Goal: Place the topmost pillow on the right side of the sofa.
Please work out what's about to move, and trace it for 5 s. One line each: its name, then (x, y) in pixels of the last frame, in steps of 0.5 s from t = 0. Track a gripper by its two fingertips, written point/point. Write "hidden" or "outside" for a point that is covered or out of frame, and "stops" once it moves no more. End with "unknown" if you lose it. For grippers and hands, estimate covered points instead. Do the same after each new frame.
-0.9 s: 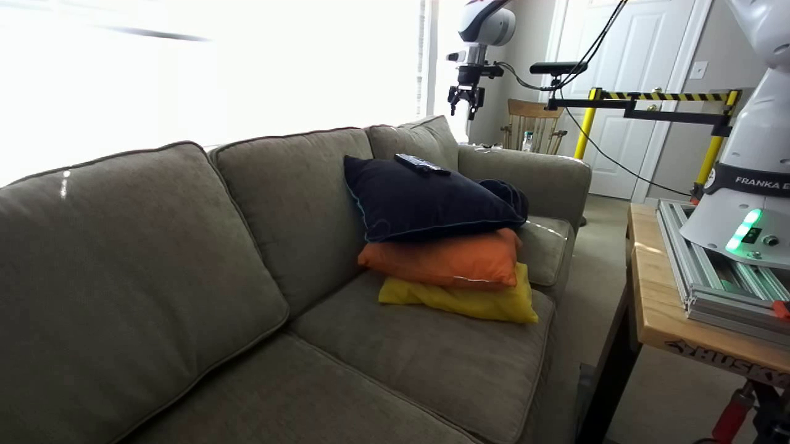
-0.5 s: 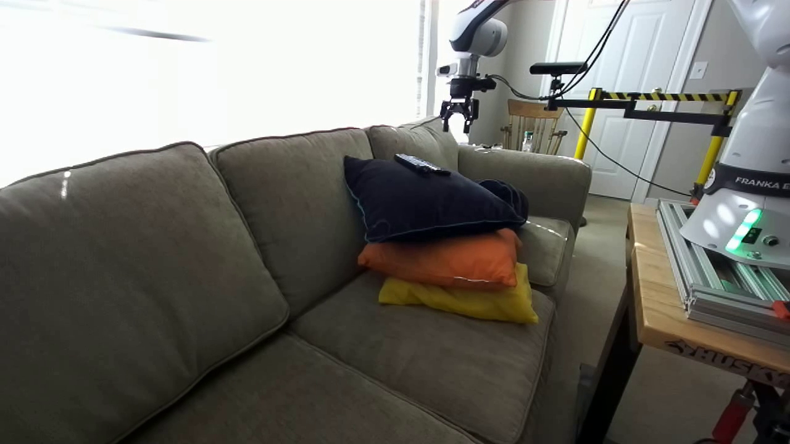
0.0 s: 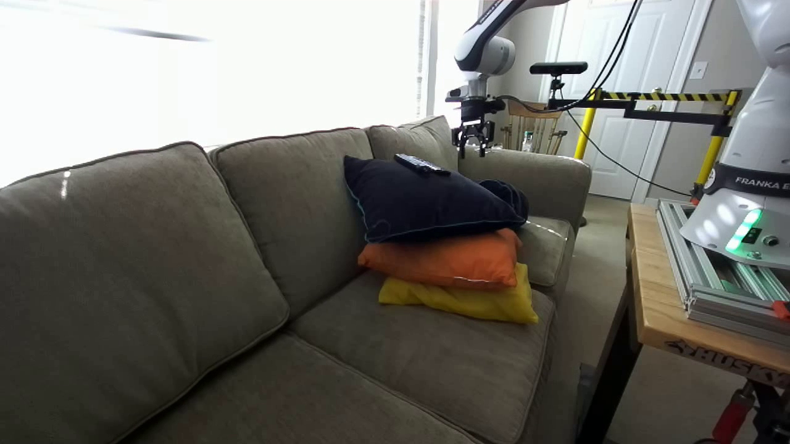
dark navy pillow: (497, 201) (497, 201) (497, 201) (496, 201) (495, 196) (495, 191) (490, 185) (485, 184) (483, 185) stops
gripper: (465, 158)/(483, 157) (489, 181)/(497, 180) (501, 194)/(501, 194) (499, 195)/(500, 195) (497, 183)/(497, 183) (501, 172)/(501, 172) (494, 160)/(494, 160) (480, 153)/(484, 156) (469, 144)/(474, 156) (458, 140)/(459, 154) (447, 127)/(447, 139)

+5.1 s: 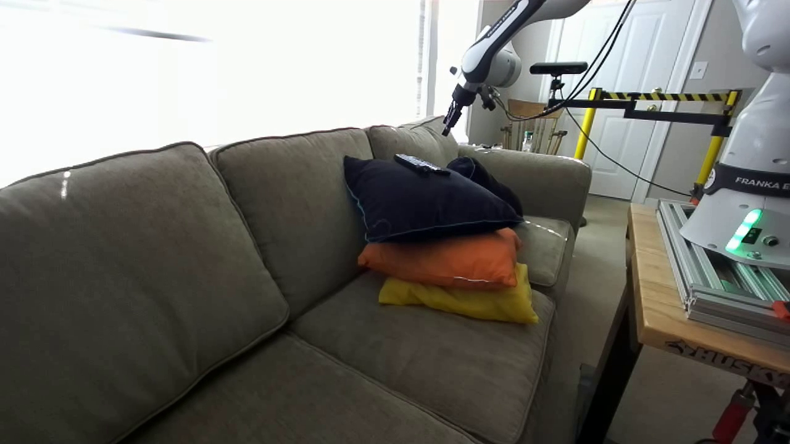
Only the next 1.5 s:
gripper: (446, 123)/(445, 135) (464, 106)/(459, 114) (482, 89)/(479, 88) (490, 84)/(488, 82)

